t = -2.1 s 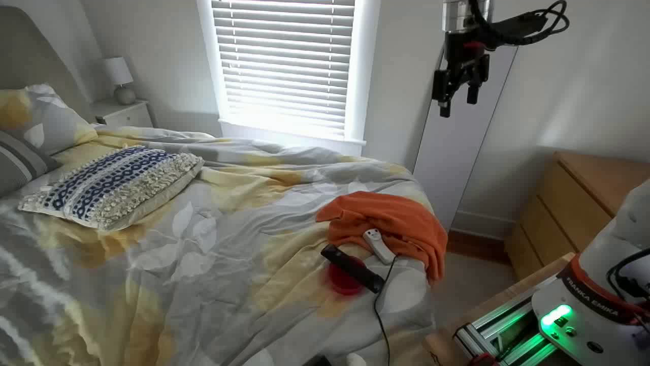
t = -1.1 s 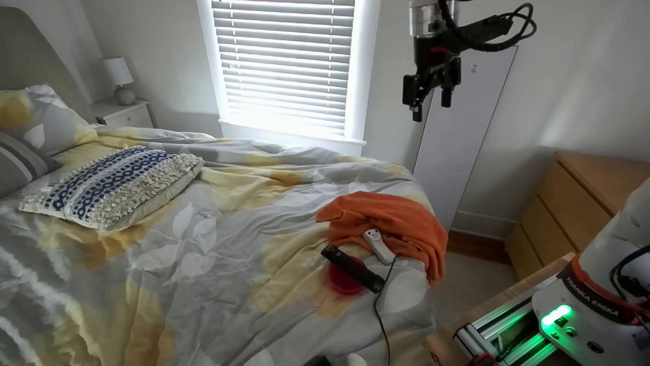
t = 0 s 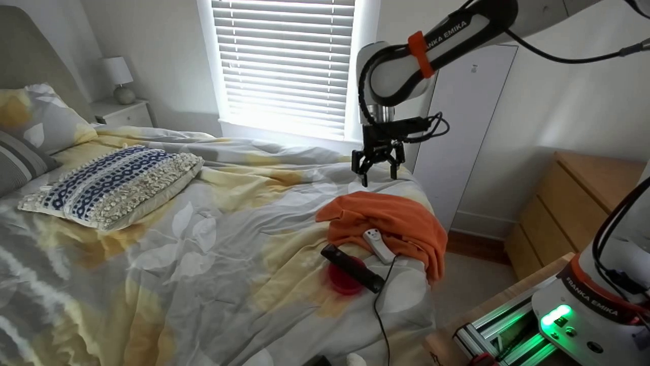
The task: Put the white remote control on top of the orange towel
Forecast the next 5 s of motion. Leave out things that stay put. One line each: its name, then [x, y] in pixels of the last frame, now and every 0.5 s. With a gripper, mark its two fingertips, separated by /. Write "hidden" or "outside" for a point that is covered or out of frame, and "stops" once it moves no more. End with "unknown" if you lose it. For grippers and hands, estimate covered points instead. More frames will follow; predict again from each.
white remote control: [379, 246] [379, 246] [379, 246] [379, 246] [379, 246] [379, 246] [379, 246] [378, 244] [377, 241] [372, 231] [363, 211]
gripper: [393, 178]/[367, 186] [393, 201]/[369, 207] [394, 202]/[370, 209] [394, 225]/[370, 232] [387, 235]/[366, 242] [382, 235]/[362, 241] [381, 232]/[362, 237] [381, 233]/[363, 239] [378, 236]/[365, 240] [371, 219]/[358, 222] [361, 200]/[351, 197]

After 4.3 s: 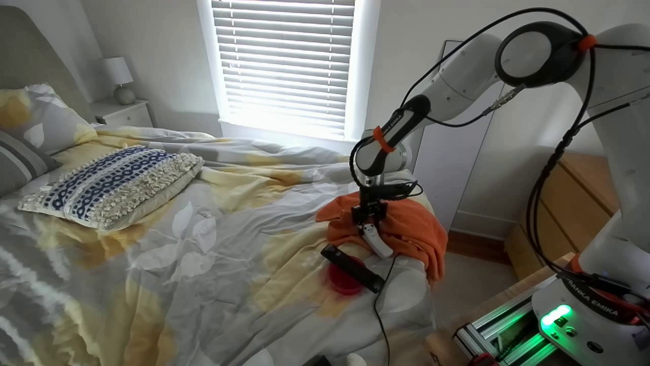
white remote control: [376, 240] [367, 220] [358, 200] [354, 175] [350, 146] [348, 142] [350, 150] [354, 160] [359, 169] [366, 177] [371, 184]
gripper: [376, 231]/[363, 235] [364, 207]/[352, 207] [361, 190]/[351, 187] [359, 166]/[347, 165] [357, 131]/[344, 130] [356, 133]/[343, 133] [350, 127]/[339, 125] [358, 145]/[349, 144] [370, 162]/[363, 163] [380, 173]/[374, 174] [378, 173]/[372, 175]

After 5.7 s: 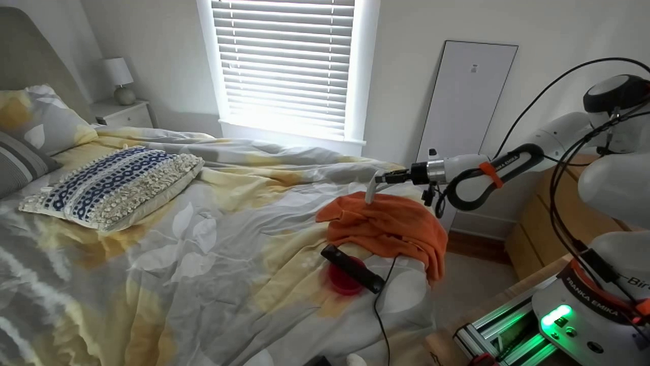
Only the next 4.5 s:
white remote control: [372, 188] [377, 194] [382, 199] [387, 199] [390, 203] stops
gripper: [380, 178]/[376, 181] [386, 189]/[383, 195] [390, 193]/[389, 199] [397, 194]/[396, 202] [409, 188]/[407, 199] [411, 171]/[402, 179] [411, 164]/[397, 171] [420, 164]/[401, 171] [410, 167]/[389, 165] [407, 168]/[385, 164]

